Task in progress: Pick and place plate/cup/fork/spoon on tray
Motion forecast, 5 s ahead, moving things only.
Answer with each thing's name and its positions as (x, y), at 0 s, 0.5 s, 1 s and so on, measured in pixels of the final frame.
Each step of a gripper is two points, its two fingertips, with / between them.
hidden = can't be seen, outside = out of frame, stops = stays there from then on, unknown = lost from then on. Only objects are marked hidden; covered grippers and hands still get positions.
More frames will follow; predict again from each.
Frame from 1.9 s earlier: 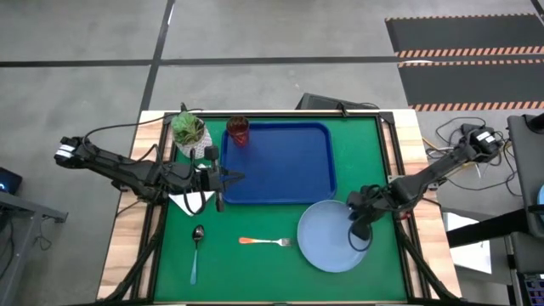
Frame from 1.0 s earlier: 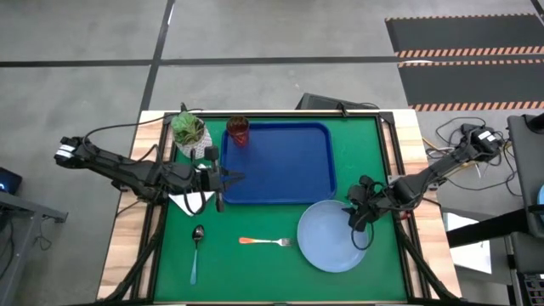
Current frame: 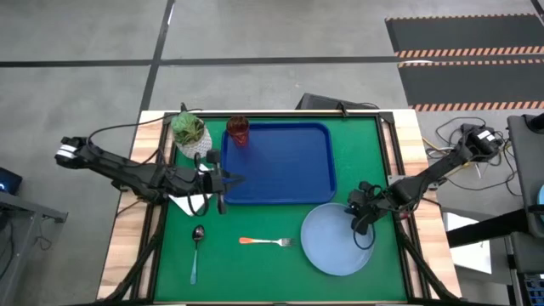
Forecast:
light blue plate: (337, 239) (318, 216) (298, 193) (289, 176) (282, 161) stops
robot's left gripper: (246, 176)/(246, 176) (248, 177)/(248, 177) (247, 176)/(247, 177) (247, 175)/(247, 175) (248, 173)/(248, 173) (252, 177)/(252, 177) (250, 177)/(250, 177) (250, 179)/(250, 180) (239, 186)/(239, 186) (245, 181)/(245, 181) (245, 180)/(245, 180)
robot's right gripper: (345, 215)/(345, 215) (351, 211)/(351, 211) (322, 177)/(322, 177) (309, 145)/(309, 145) (303, 145)/(303, 145) (304, 144)/(304, 144) (306, 142)/(306, 142) (305, 144)/(308, 143) (301, 142)/(307, 137) (284, 161)/(284, 156) (283, 158)/(283, 158)

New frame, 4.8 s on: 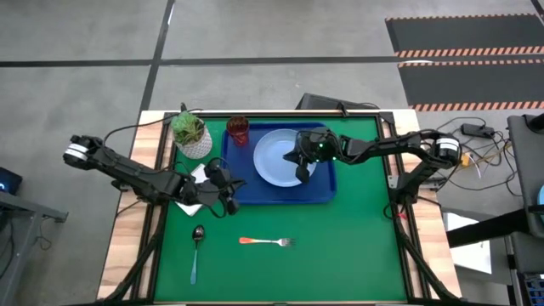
orange-handled fork: (266, 241) (266, 241) (266, 241) (266, 241) (266, 241) (266, 241) (266, 240) (267, 238) (262, 197) (247, 176) (238, 172)
robot's left gripper: (245, 180)/(245, 181) (255, 184)/(255, 185) (262, 204)/(262, 204) (275, 236)/(275, 236) (268, 236)/(268, 237) (274, 239)/(276, 248) (267, 235)/(269, 242) (270, 239)/(270, 239) (267, 196)/(267, 196) (248, 163)/(249, 163) (237, 170)/(238, 170)
robot's right gripper: (282, 157)/(282, 157) (287, 161)/(287, 161) (298, 188)/(298, 188) (302, 172)/(302, 172) (323, 173)/(323, 172) (330, 171)/(330, 171) (330, 171)/(330, 171) (330, 172)/(330, 172) (329, 170)/(329, 170) (333, 158)/(333, 157) (334, 157)/(334, 157)

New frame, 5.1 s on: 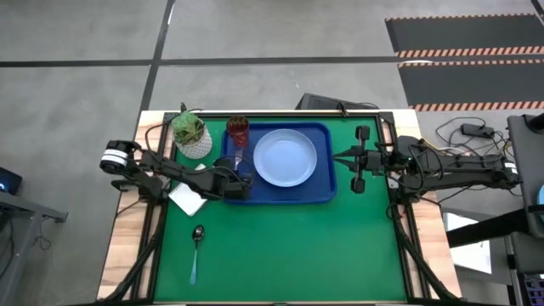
robot's left gripper: (236, 170)/(237, 170) (237, 172)/(237, 172) (235, 174)/(235, 174) (232, 173)/(233, 173) (236, 175)/(238, 176) (246, 189)/(248, 189) (214, 254)/(216, 254) (199, 251)/(202, 251) (198, 251)/(201, 252) (191, 246)/(200, 247) (194, 245)/(195, 246)

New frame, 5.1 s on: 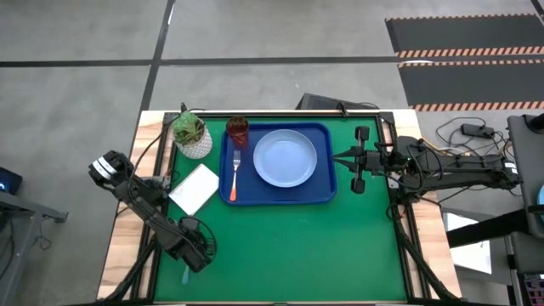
blue-handled spoon: (191, 254) (221, 237) (248, 255) (259, 230) (259, 225) (260, 221) (262, 217) (263, 213) (267, 210) (273, 206) (285, 199)
robot's left gripper: (194, 246)/(194, 246) (233, 230)/(233, 230) (265, 262)/(265, 262) (275, 231)/(275, 231) (268, 229)/(268, 229) (267, 226)/(267, 227) (270, 214)/(270, 215) (270, 214)/(270, 215) (271, 208)/(271, 210) (270, 204)/(270, 205) (269, 195)/(270, 203)
robot's right gripper: (333, 158)/(333, 158) (332, 162)/(332, 162) (323, 173)/(323, 173) (317, 199)/(316, 195) (283, 213)/(276, 202) (273, 228)/(263, 222) (265, 227)/(262, 225) (264, 228)/(262, 226) (262, 216)/(262, 216) (264, 212)/(264, 212) (275, 208)/(275, 208)

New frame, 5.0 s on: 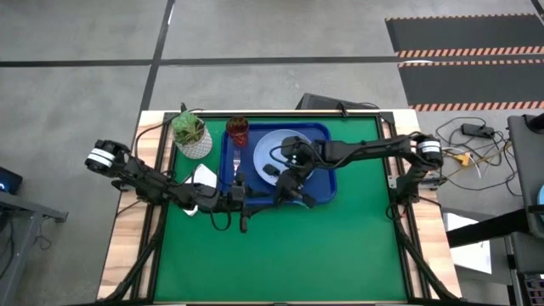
blue-handled spoon: (285, 199) (294, 194) (287, 175) (283, 172) (278, 169) (274, 165) (270, 162) (267, 160) (271, 156) (277, 153) (277, 153)
robot's left gripper: (269, 195)/(270, 203) (268, 193)/(269, 201) (265, 184)/(268, 191) (264, 176)/(268, 183) (272, 172)/(277, 179) (271, 171)/(273, 174) (273, 173)/(273, 173) (272, 174)/(272, 174) (272, 180)/(272, 180) (272, 184)/(272, 184) (266, 191)/(266, 191)
robot's right gripper: (275, 208)/(275, 208) (282, 201)/(282, 201) (275, 166)/(275, 165) (270, 154)/(271, 154) (265, 156)/(265, 156) (265, 156)/(265, 156) (265, 156)/(265, 156) (265, 159)/(269, 150) (281, 160)/(285, 149) (294, 170)/(298, 160) (274, 161)/(278, 154)

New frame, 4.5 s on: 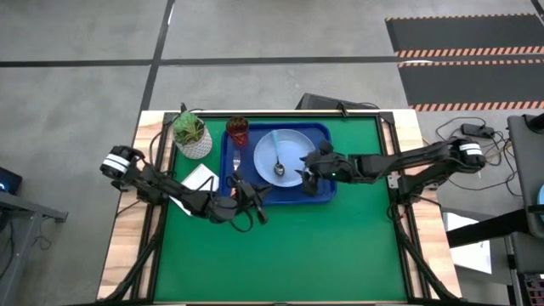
blue-handled spoon: (277, 153) (277, 153) (277, 154) (278, 154) (279, 156) (282, 157) (283, 154) (281, 149) (282, 160) (280, 167) (277, 172)
robot's left gripper: (272, 184)/(272, 184) (266, 191)/(266, 191) (260, 192)/(260, 192) (251, 186)/(251, 186) (251, 186)/(251, 186) (251, 185)/(251, 185) (251, 185)/(251, 185) (252, 184)/(252, 184) (256, 187)/(256, 187) (266, 188)/(266, 188) (270, 183)/(271, 185)
robot's right gripper: (294, 170)/(298, 160) (274, 161)/(278, 154) (278, 153)/(283, 145) (282, 160)/(282, 151) (279, 167)/(275, 158) (278, 169)/(274, 162) (276, 165)/(275, 164) (277, 155)/(277, 155) (275, 166)/(275, 166) (277, 169)/(277, 169) (275, 172)/(275, 172)

